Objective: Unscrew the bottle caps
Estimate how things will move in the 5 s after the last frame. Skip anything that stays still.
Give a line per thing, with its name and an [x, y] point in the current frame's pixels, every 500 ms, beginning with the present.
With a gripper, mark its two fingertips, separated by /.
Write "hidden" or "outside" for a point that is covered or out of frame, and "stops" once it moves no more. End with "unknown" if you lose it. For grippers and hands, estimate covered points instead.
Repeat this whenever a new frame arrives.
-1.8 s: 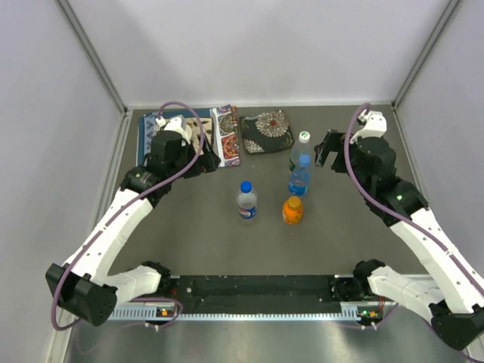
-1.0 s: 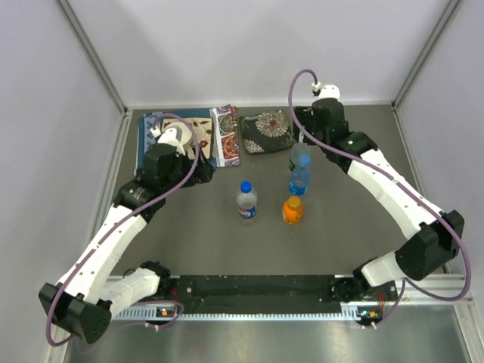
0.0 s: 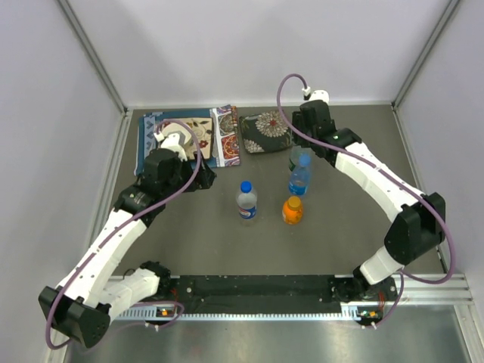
clear bottle with green label: [299, 154] [299, 153] [287, 144] [275, 146] [266, 164] [259, 165] [255, 165] [255, 165] [257, 164] [258, 161] [256, 158]
white and green bottle cap: hidden hidden hidden hidden [305, 134] [296, 131] [291, 130] [291, 131] [290, 131] [287, 126] [282, 119]
robot's left gripper: [193, 177]/[215, 175] [193, 178]/[215, 176] [190, 170]/[213, 167] [207, 119]/[228, 127] [241, 145]/[249, 162] [253, 148]/[259, 171] [260, 154]/[265, 175] [263, 161]/[265, 175] [262, 159]/[266, 173] [260, 158]/[271, 172] [254, 151]/[268, 164]
robot's right gripper: [296, 136]/[311, 136] [300, 138]/[309, 138] [306, 121]/[315, 121] [297, 120]/[303, 121] [295, 134]/[299, 133] [285, 133]/[288, 132] [281, 134]/[284, 132] [280, 134]/[283, 133] [283, 128]/[294, 125] [294, 114]/[308, 114] [284, 116]/[297, 117]

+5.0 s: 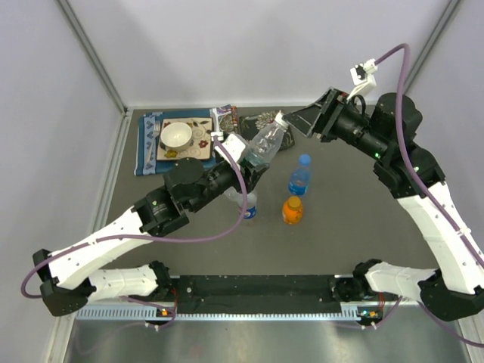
clear bottle with green label: [256, 158] [257, 159] [260, 164] [261, 177] [259, 193] [259, 203] [263, 194] [263, 176] [262, 162] [262, 155] [260, 154]
white and green bottle cap: [282, 119] [283, 120] [286, 126] [288, 140] [289, 161] [292, 176] [293, 164] [289, 141] hidden hidden [283, 116]
robot's left gripper: [254, 151]/[268, 164] [255, 152]/[269, 165] [263, 159]/[274, 173] [268, 171]/[271, 188] [271, 192]/[263, 208] [268, 206]/[257, 220] [270, 191]/[266, 206] [268, 171]/[270, 187] [264, 156]/[275, 171] [259, 149]/[273, 161] [257, 148]/[272, 160]
robot's right gripper: [285, 115]/[298, 117] [280, 118]/[286, 118] [283, 123]/[288, 122] [285, 140]/[288, 134] [287, 166]/[285, 156] [290, 187]/[286, 175] [286, 177]/[283, 162] [283, 160]/[286, 130] [278, 116]/[295, 111] [276, 113]/[289, 113] [281, 113]/[284, 113]

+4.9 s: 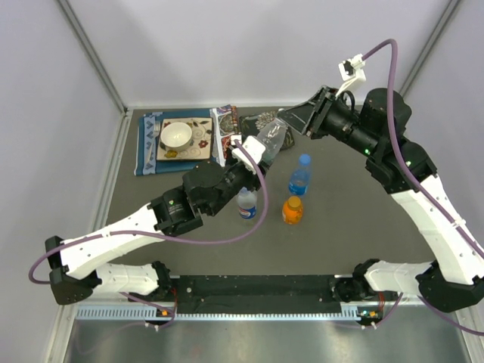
clear bottle with green label: [261, 152] [258, 161] [258, 181] [259, 192] [261, 194] [253, 184] [238, 175] [228, 179] [231, 179] stops
white and green bottle cap: [283, 114] [281, 123] [285, 146] [291, 161] [298, 167] hidden hidden hidden hidden hidden [330, 194]
robot's left gripper: [257, 148]/[272, 160] [257, 153]/[269, 167] [264, 176]/[265, 193] [266, 201]/[257, 217] [267, 197]/[259, 212] [266, 183]/[263, 199] [242, 167]/[247, 184] [230, 173]/[236, 190] [234, 173]/[240, 189] stops
robot's right gripper: [280, 113]/[284, 113] [276, 119]/[280, 117] [281, 149]/[282, 141] [291, 186]/[286, 175] [293, 179]/[289, 169] [328, 110]/[334, 107] [344, 180]/[350, 183] [332, 194]/[338, 197] [332, 196]/[338, 198] [332, 192]/[338, 195] [327, 192]/[338, 196]

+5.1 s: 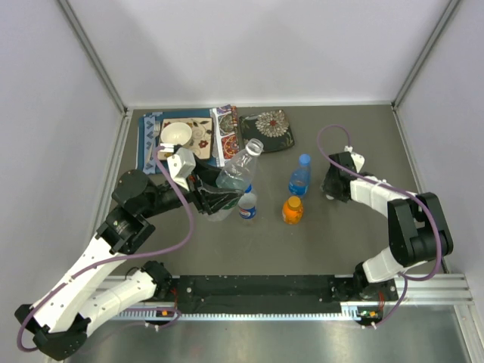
clear bottle with green label: [234, 180] [235, 180] [246, 175] [250, 175] [253, 174] [256, 170] [315, 85] [340, 106] [352, 128] [346, 131] [341, 134]
robot's left gripper: [237, 175]/[243, 190] [238, 175]/[244, 190] [249, 171]/[255, 185] [257, 169]/[262, 182] [258, 169]/[263, 182] [252, 157]/[264, 183] [191, 145]/[216, 169] [191, 164]/[215, 184] [204, 171]/[226, 190] [210, 173]/[232, 191] [211, 174]/[232, 192]
robot's right gripper: [326, 191]/[338, 196] [344, 139]/[361, 150] [301, 125]/[313, 119] [275, 139]/[285, 129] [271, 139]/[275, 134] [273, 135]/[277, 132] [337, 56]/[345, 58] [370, 81]/[378, 83] [363, 104]/[369, 107] [359, 106]/[366, 108] [350, 108]/[358, 111]

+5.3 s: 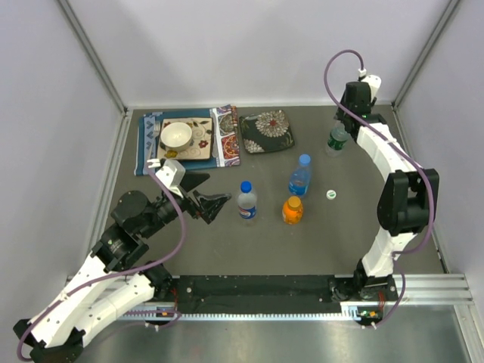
bottle with light blue label and blue cap: [300, 177] [300, 177] [300, 177] [300, 177] [300, 177] [300, 177] [300, 177] [300, 177] [298, 178] [282, 170] [263, 161]
robot's left gripper: [210, 175]/[231, 194] [211, 176]/[231, 195] [211, 176]/[231, 195] [211, 177]/[232, 195] [212, 177]/[232, 196] [212, 175]/[232, 194] [215, 176]/[236, 193] [217, 177]/[237, 193] [217, 178]/[237, 194] [212, 159]/[236, 174] [212, 105]/[232, 118]
robot's right gripper: [344, 114]/[355, 118] [341, 116]/[355, 120] [340, 114]/[356, 119] [337, 112]/[354, 117] [332, 110]/[358, 117] [313, 96]/[343, 101] [290, 151]/[319, 150] [291, 156]/[314, 156] [297, 162]/[309, 162] [299, 123]/[308, 123] [279, 121]/[285, 120]

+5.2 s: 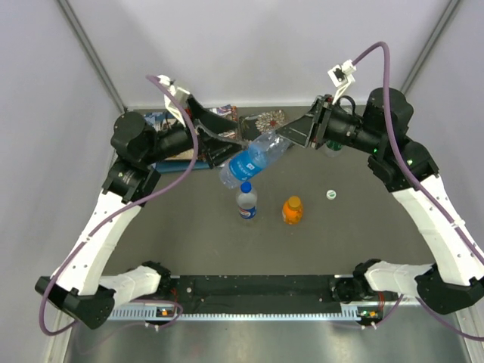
bottle with light blue label and blue cap: [256, 157] [255, 159] [254, 160] [254, 161] [257, 158] [259, 157] [257, 155] [257, 165] [257, 186] [258, 198] [259, 199]
robot's left gripper: [237, 123]/[247, 143] [241, 145]/[246, 169] [253, 163]/[255, 183] [252, 164]/[256, 179] [254, 164]/[263, 181] [249, 159]/[262, 174] [249, 158]/[262, 172] [256, 170]/[265, 185] [257, 191]/[254, 206] [256, 206]/[248, 219] [258, 193]/[254, 206]
robot's right gripper: [276, 129]/[281, 127] [273, 130]/[276, 127] [268, 129]/[271, 126] [271, 131]/[280, 123] [283, 114]/[298, 111] [279, 114]/[292, 114] [278, 117]/[283, 117] [277, 128]/[281, 125] [285, 161]/[285, 153] [289, 185]/[286, 175] [285, 188]/[280, 160]

